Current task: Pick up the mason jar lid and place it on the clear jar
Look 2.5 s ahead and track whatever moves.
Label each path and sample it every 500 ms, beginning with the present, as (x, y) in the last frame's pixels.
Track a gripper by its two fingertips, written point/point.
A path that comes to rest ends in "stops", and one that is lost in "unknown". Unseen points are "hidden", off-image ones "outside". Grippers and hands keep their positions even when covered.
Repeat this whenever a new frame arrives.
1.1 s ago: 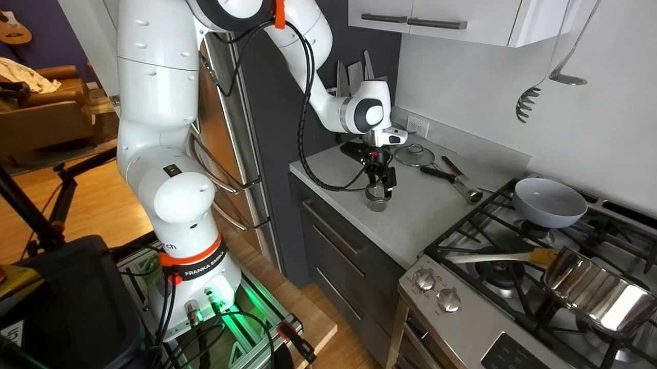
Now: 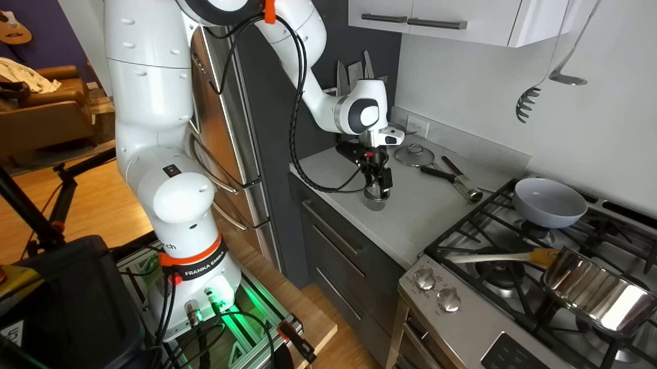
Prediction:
gripper: (385, 198)/(370, 188) (384, 198)/(370, 188) (383, 199)/(368, 189) (384, 199)/(369, 189) (386, 193)/(372, 183) (384, 181)/(369, 170)

